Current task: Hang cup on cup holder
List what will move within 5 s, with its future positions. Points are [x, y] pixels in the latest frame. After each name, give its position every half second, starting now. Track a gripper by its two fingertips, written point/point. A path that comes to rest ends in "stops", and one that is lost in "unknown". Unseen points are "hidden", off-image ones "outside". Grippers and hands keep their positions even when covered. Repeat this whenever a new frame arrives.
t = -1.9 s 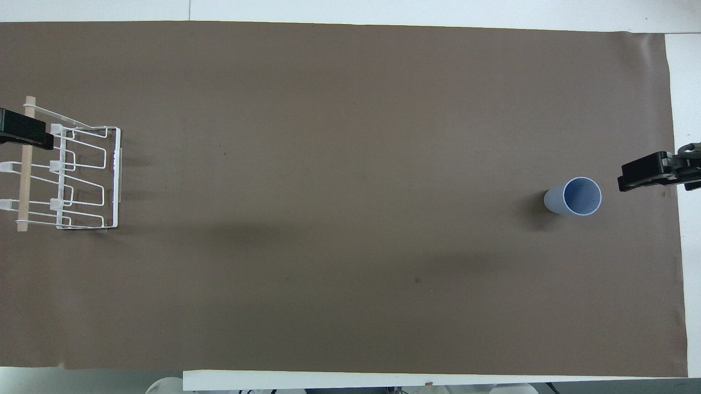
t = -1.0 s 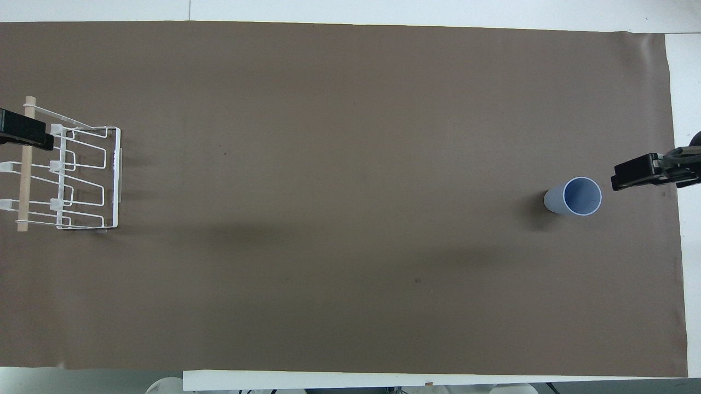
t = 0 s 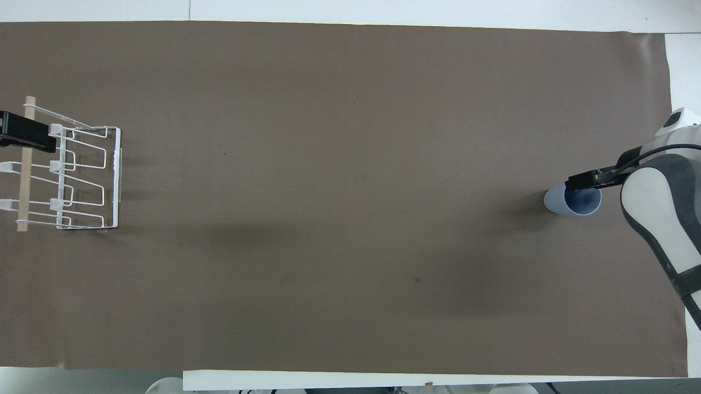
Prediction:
light blue cup: [573, 197] [573, 197] [573, 197] [570, 201] [516, 193] [418, 186] [297, 187] [273, 198] [265, 203] stops
robot's left gripper: [46, 145]/outside [46, 146]/outside [46, 149]/outside [42, 149]/outside [57, 140]/outside [149, 126]/[111, 175] [222, 139]/[209, 202] [253, 167]/[243, 227] [262, 177]/[253, 226] stops
robot's right gripper: [606, 181]/[567, 187] [613, 189]/[576, 197] [598, 195]/[575, 201] [583, 198]/[581, 199] [545, 191]/[544, 191] [432, 191]/[431, 191] [313, 200]/[312, 199] [281, 211]/[279, 210] [274, 216]/[272, 215] stops

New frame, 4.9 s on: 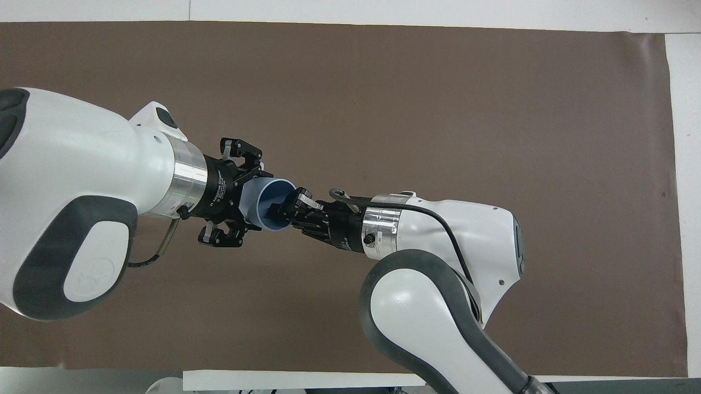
light blue cup: [265, 204] [268, 201] [205, 175] [109, 142] [17, 108] [21, 97] [26, 107] [32, 116] [56, 125] [71, 134] hidden
robot's left gripper: [265, 177]/[255, 223] [266, 176]/[255, 222] [215, 150]/[206, 195] [105, 126]/[86, 168] [24, 97]/outside [27, 86]/[3, 122] [27, 91]/[12, 130] [35, 102]/[23, 140] [49, 109]/[39, 145] [52, 100]/[40, 144] [16, 68]/[3, 121]
robot's right gripper: [276, 216]/[272, 212] [293, 210]/[272, 188] [356, 161]/[337, 126] [459, 143]/[426, 126] [599, 152]/[548, 147] [688, 169]/[627, 162] [683, 182]/[621, 177] [678, 188]/[617, 184] stops

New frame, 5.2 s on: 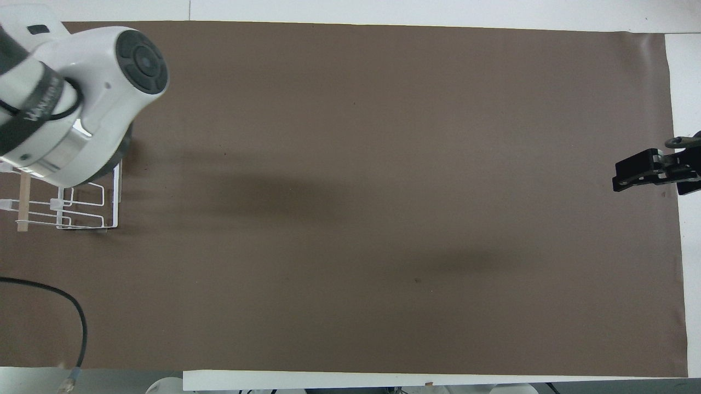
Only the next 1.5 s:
robot's left gripper: outside [45, 104]/[2, 141] [71, 119]/[18, 145] [78, 140]/[20, 148]

